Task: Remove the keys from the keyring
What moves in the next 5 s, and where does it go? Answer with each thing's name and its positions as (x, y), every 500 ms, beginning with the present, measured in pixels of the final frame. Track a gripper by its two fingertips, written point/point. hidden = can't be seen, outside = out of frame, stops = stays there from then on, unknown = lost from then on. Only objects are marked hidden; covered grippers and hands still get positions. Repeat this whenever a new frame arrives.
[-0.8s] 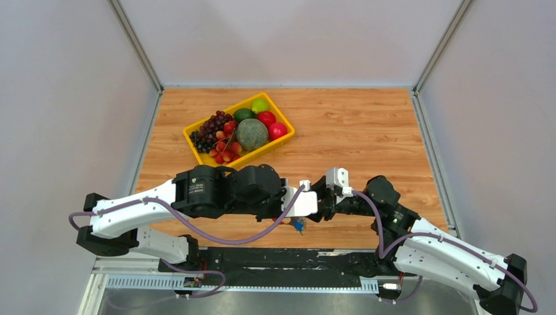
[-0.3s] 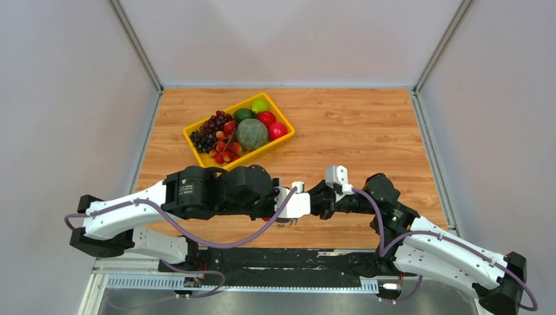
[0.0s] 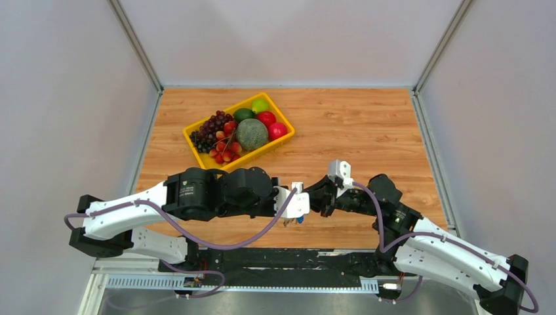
keyring with red and silver tag: (290, 218) (283, 218) (281, 219) hidden (286, 211) (282, 208) (287, 209) (295, 212) (288, 199) (296, 211) (294, 211)
robot's left gripper: (280, 196)/(280, 196) (278, 192)/(278, 192) (279, 192)/(279, 192) (283, 188)/(283, 188) (287, 185)/(287, 185) (287, 187)/(287, 187) stops
robot's right gripper: (290, 195)/(290, 195) (285, 193)/(285, 192) (282, 199)/(282, 199) (296, 200)/(301, 184) (293, 200)/(298, 188) (291, 196)/(294, 186) (290, 191)/(290, 191) (298, 191)/(298, 191) (299, 195)/(301, 190) (293, 196)/(296, 188) (294, 190)/(294, 190)

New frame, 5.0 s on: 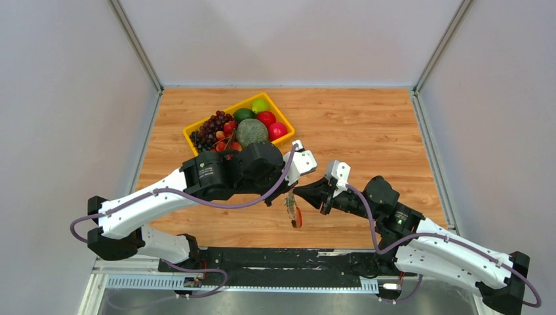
keyring with red and silver tag: (294, 211) (296, 201) (291, 199) (295, 209) (287, 202) (287, 203) (302, 220) (309, 196) (316, 190) (319, 191) (317, 187)
robot's left gripper: (288, 189)/(288, 189) (289, 189)/(289, 189) (290, 191)/(290, 191) (288, 188)/(288, 188) (289, 189)/(289, 189) (288, 188)/(288, 188) (297, 200)/(297, 200) (279, 180)/(279, 180) (282, 161)/(287, 164) (276, 155)/(296, 168) (278, 167)/(294, 184)
robot's right gripper: (294, 190)/(294, 190) (304, 187)/(304, 187) (305, 189)/(307, 184) (295, 192)/(298, 186) (290, 194)/(293, 187) (293, 192)/(293, 192) (298, 195)/(298, 195) (318, 184)/(318, 184) (330, 179)/(330, 179) (330, 178)/(330, 178) (323, 174)/(323, 174)

